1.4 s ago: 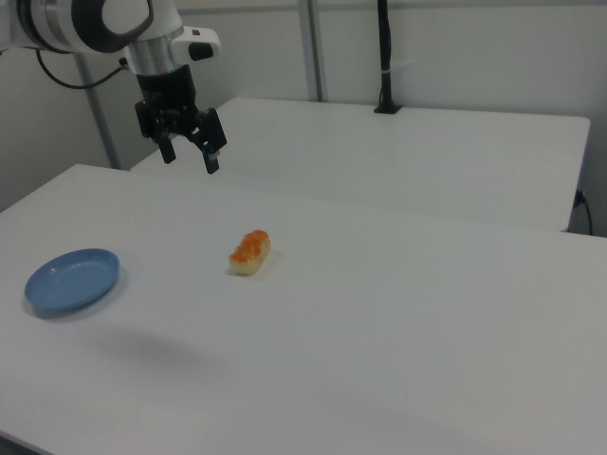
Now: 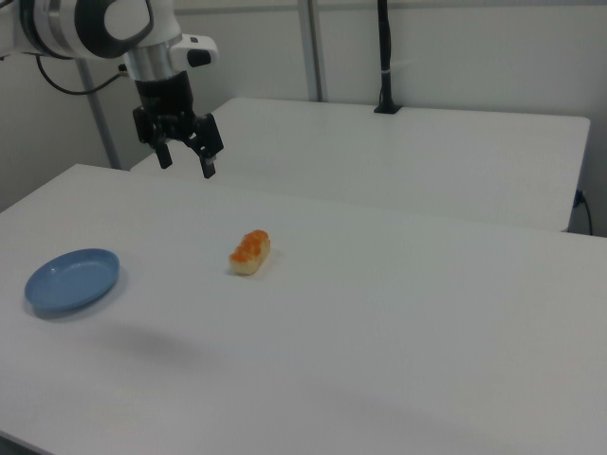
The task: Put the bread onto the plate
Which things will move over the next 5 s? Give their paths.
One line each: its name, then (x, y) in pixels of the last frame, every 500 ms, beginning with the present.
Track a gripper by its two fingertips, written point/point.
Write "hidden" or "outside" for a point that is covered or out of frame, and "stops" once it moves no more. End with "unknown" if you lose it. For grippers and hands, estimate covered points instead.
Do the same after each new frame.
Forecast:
golden bread roll: (250, 252) (250, 252) (250, 252) (250, 252) (250, 252) (250, 252) (250, 251) (248, 247) (195, 249) (126, 251) (78, 258)
gripper: (208, 176)/(169, 168) (205, 177)/(166, 170) (203, 176)/(163, 170) (220, 183)/(181, 177) (245, 209)/(208, 203) (244, 235)/(211, 228) (253, 256)/(223, 249) (252, 256)/(236, 253) (203, 218)/(188, 217) (106, 231)/(91, 230) (74, 261)/(61, 259)

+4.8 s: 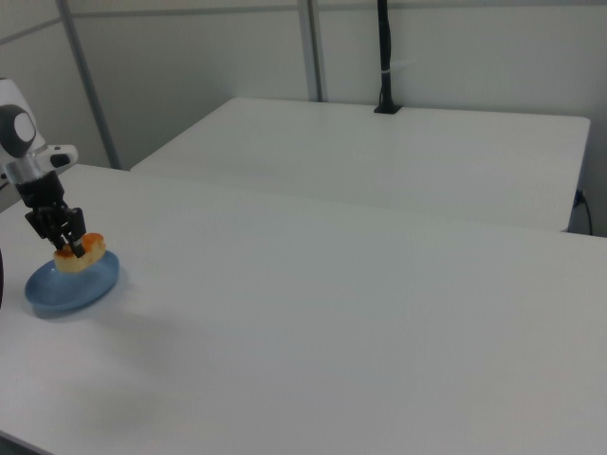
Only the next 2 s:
golden bread roll: (80, 253) (76, 268) (74, 275) stops
gripper: (80, 256)/(65, 255) (72, 278)/(60, 276) (76, 278)/(51, 274) (92, 211)/(67, 209) (160, 161)/(127, 150)

